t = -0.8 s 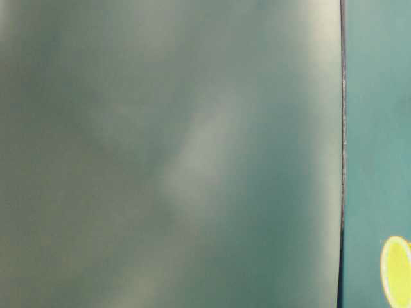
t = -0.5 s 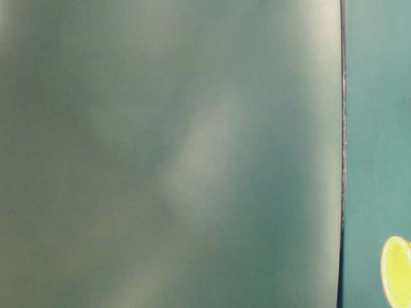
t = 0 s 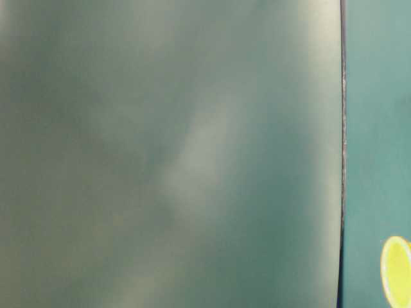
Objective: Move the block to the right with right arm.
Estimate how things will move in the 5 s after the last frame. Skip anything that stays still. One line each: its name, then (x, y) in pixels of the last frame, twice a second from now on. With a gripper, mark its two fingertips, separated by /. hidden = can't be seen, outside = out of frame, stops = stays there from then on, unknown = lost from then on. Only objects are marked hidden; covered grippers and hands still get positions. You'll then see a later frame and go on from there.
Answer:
orange block: hidden hidden hidden hidden hidden hidden (379, 61) (347, 61) hidden hidden hidden
black robot gripper: outside outside (318, 73)/(305, 80) outside outside outside (396, 65)/(372, 69) (361, 65)/(340, 70) outside outside outside

